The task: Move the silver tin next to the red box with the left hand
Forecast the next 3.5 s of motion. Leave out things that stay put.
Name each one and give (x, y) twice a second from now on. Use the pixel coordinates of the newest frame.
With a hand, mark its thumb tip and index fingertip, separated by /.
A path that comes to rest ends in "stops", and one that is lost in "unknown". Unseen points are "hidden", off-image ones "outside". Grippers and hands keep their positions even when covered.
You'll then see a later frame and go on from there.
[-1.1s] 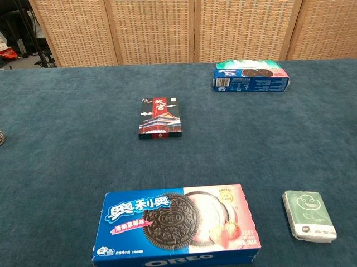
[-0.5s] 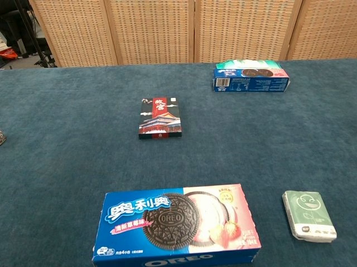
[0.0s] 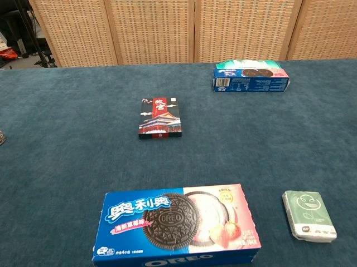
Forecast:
small round silver tin with clear lid: (1, 136) (1, 136) (2, 119) (52, 93) (95, 96) (122, 111) (123, 115) (123, 115)
left robot hand: outside (0, 137)/(4, 112) (3, 127)/(9, 105) (56, 103)/(62, 82) (100, 104)/(106, 85) (128, 119)/(133, 101) (117, 108)/(128, 60) (10, 87)/(13, 14)

